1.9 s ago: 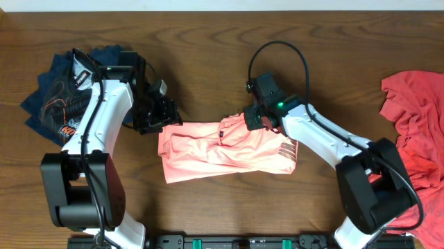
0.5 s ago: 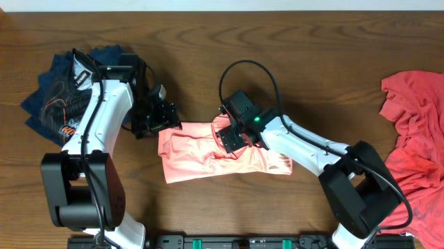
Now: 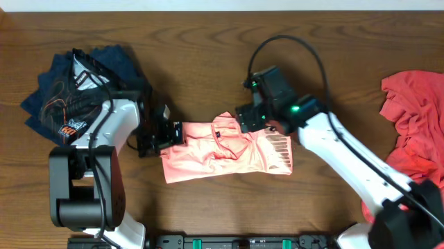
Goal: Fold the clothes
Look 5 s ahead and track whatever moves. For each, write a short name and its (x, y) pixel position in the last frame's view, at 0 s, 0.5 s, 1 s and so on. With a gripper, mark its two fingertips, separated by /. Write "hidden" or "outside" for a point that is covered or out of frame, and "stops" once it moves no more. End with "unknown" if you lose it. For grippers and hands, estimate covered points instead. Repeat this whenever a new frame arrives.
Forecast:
salmon pink t-shirt: (225, 149) (231, 148) (219, 150) (217, 154) (238, 153) (245, 155) (250, 156) (251, 153) (252, 155) (257, 155) (257, 155)
robot's left gripper: (161, 153)/(186, 145) (181, 155)/(183, 154) (169, 148)/(170, 148) (191, 142)/(191, 142) (232, 141)/(233, 141) (258, 145)/(262, 146) (239, 129)/(260, 135) (224, 117)/(243, 119) (230, 146)/(248, 148) (215, 138)/(243, 138) (215, 134)/(242, 134)
robot's right gripper: (237, 117)/(262, 110) (251, 130)/(275, 123) (257, 141)/(265, 138) (239, 153)/(248, 149) (254, 146)/(272, 142) (286, 116)/(307, 115) (272, 116)/(291, 115) (244, 137)/(255, 136) (266, 159)/(278, 160) (284, 126)/(299, 126) (290, 111)/(310, 110)

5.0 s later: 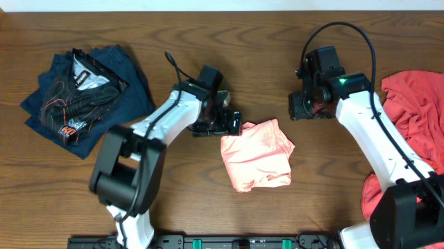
salmon pink t-shirt: (257, 155) (266, 160) (192, 124) (99, 78) (90, 88) (84, 88) stops
robot's left gripper: (215, 134)/(242, 134) (245, 149)/(249, 150) (172, 94)/(174, 94) (59, 81)/(61, 81) (46, 93)/(74, 72) (140, 111)/(172, 104) (130, 142)/(165, 137) (111, 163)/(153, 164) (107, 168)/(151, 171) stops
robot's right gripper: (290, 111)/(310, 110) (292, 112)/(312, 111) (295, 115)/(315, 113) (295, 115)/(315, 114) (288, 110)/(313, 109) (280, 110)/(311, 110) (294, 119)/(327, 122) (306, 138)/(345, 134) (312, 163)/(351, 160) (322, 141)/(361, 139) (312, 143)/(351, 136)

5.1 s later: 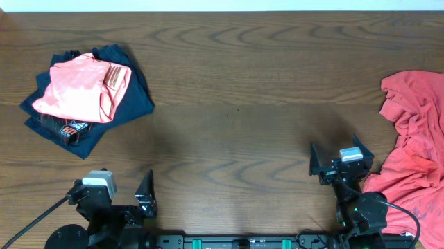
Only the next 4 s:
robot's left gripper: (108, 169)/(151, 171) (108, 169)/(151, 171) (107, 170)/(150, 171) (121, 141)/(158, 142) (127, 140)/(163, 141) (133, 139)/(168, 143) stops

